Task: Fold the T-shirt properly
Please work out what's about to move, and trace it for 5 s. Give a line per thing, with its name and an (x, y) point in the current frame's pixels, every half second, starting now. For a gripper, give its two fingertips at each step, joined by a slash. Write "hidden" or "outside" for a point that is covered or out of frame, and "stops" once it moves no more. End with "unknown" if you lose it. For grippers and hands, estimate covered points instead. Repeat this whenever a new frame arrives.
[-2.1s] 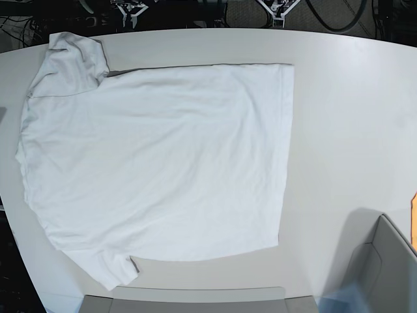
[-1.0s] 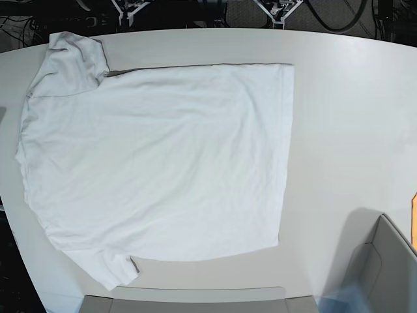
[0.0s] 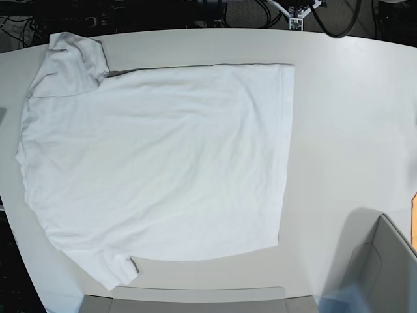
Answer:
robot's left gripper: (283, 6)/(283, 6) outside (330, 14)/(329, 14) (339, 80)/(339, 80) (330, 136)/(330, 136) (298, 122)/(298, 122) (291, 117)/(291, 117) (288, 102)/(282, 101) (303, 77)/(296, 80) (284, 67)/(277, 69) (268, 68)/(267, 69)
robot's right gripper: outside outside (101, 15)/(100, 15) (100, 78)/(100, 78) (98, 99)/(98, 99) (71, 81)/(55, 80) (47, 49)/(37, 43) (54, 61)/(43, 56) (55, 61)/(44, 56) (57, 64)/(47, 59) (64, 64)/(63, 63)

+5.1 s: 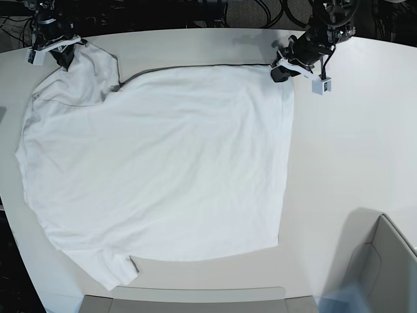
white T-shirt: (153, 162) (160, 165) (166, 167) (169, 173) (170, 180) (171, 184) (174, 185) stops
robot's left gripper: (269, 68)/(267, 69) (300, 57)/(299, 57) (300, 93)/(299, 94) (300, 120)/(298, 121) (297, 156)/(296, 156) (293, 163)/(292, 164) (296, 171)/(295, 172) (312, 162)/(311, 162) (307, 184)/(299, 188) (349, 163)/(346, 166) (271, 146)/(271, 146)
robot's right gripper: (64, 62)/(63, 62) (41, 61)/(40, 60) (47, 100)/(46, 100) (54, 139)/(53, 139) (56, 154)/(55, 154) (58, 170)/(57, 169) (56, 190)/(42, 185) (54, 163)/(49, 161) (58, 161)/(48, 157) (62, 163)/(53, 158) (89, 148)/(85, 146)

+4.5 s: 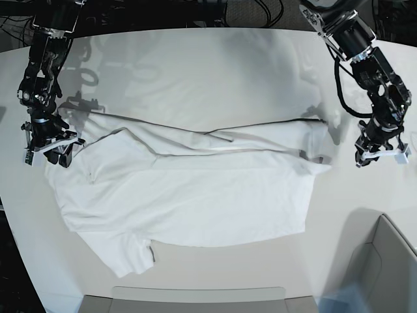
white T-shirt: (177, 186) (174, 188) (172, 190) (178, 171) (188, 134) (202, 116) (205, 113) (207, 112) stops
robot's left gripper: (349, 163)/(346, 166) (271, 146)/(271, 146) (284, 130)/(284, 130) (294, 91)/(294, 91) (307, 40)/(306, 40) (326, 58)/(326, 58) (330, 96)/(330, 96) (328, 96)/(327, 95) (324, 95)/(324, 95) (314, 94)/(314, 94) (310, 97)/(310, 97)
robot's right gripper: (62, 163)/(53, 158) (89, 148)/(85, 146) (67, 144)/(63, 143) (67, 118)/(62, 117) (52, 81)/(47, 81) (44, 122)/(39, 121) (99, 169)/(94, 168) (105, 125)/(100, 124) (111, 201)/(95, 201) (114, 205)/(99, 206) (133, 204)/(119, 207)

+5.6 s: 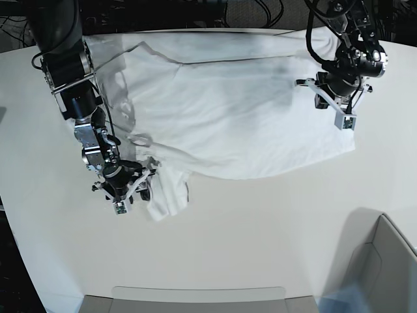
white T-shirt: (209, 111) (209, 110) (208, 109) (206, 110) (206, 110) (207, 110) (207, 111) (210, 111) (211, 107) (212, 97) (211, 85)
robot's left gripper: (310, 97)/(310, 97) (312, 108)/(312, 108) (312, 107)/(312, 107) (318, 139)/(318, 139) (351, 152)/(345, 152) (343, 137)/(337, 137) (328, 140)/(326, 139) (343, 151)/(342, 151) (345, 140)/(345, 140) (357, 124)/(356, 124) (364, 102)/(363, 102)
robot's right gripper: (142, 193)/(128, 196) (157, 180)/(147, 183) (125, 174)/(125, 174) (113, 175)/(113, 175) (115, 175)/(114, 175) (112, 172)/(112, 172) (113, 173)/(112, 173) (122, 192)/(121, 192) (116, 193)/(115, 193) (105, 167)/(104, 167) (85, 142)/(85, 142)

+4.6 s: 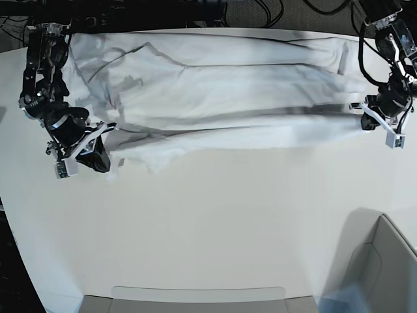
white T-shirt: (212, 95) (211, 83) (209, 82) stops
robot's left gripper: (357, 120)/(356, 120) (369, 99)/(368, 99) (361, 90)/(361, 90) (345, 125)/(338, 123) (341, 112)/(335, 110) (333, 112)/(332, 111) (357, 124)/(356, 124) (371, 108)/(370, 108) (367, 78)/(367, 77) (346, 123)/(338, 120) (347, 111)/(339, 109)
robot's right gripper: (100, 168)/(99, 168) (81, 138)/(80, 138) (76, 119)/(75, 119) (76, 119)/(76, 120) (74, 124)/(73, 124) (73, 127)/(73, 127) (74, 127)/(73, 127) (80, 113)/(79, 113) (88, 91)/(88, 91) (88, 93)/(87, 93) (87, 96)/(86, 96)

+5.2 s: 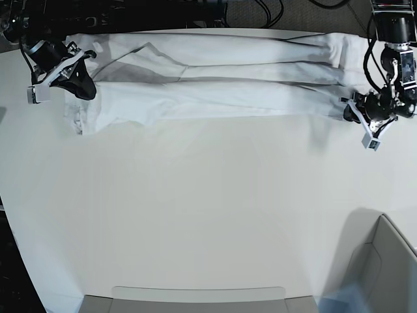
white T-shirt: (211, 78) (212, 79) (216, 81) (215, 76) (214, 72) (216, 71) (223, 70) stops
robot's left gripper: (349, 109)/(342, 106) (325, 102)/(324, 101) (370, 116)/(369, 115) (379, 83)/(378, 83) (356, 52)/(355, 51) (369, 57)/(368, 56) (372, 53)/(370, 53) (369, 55)/(365, 54) (374, 57)/(363, 54) (391, 73)/(379, 71) (394, 97)/(382, 96)
robot's right gripper: (87, 96)/(86, 96) (87, 97)/(86, 97) (92, 109)/(91, 109) (77, 89)/(76, 89) (94, 71)/(93, 71) (109, 75)/(96, 77) (122, 73)/(110, 76) (125, 72)/(112, 75) (124, 82)/(111, 85) (196, 72)/(185, 81) (178, 78)/(167, 85)

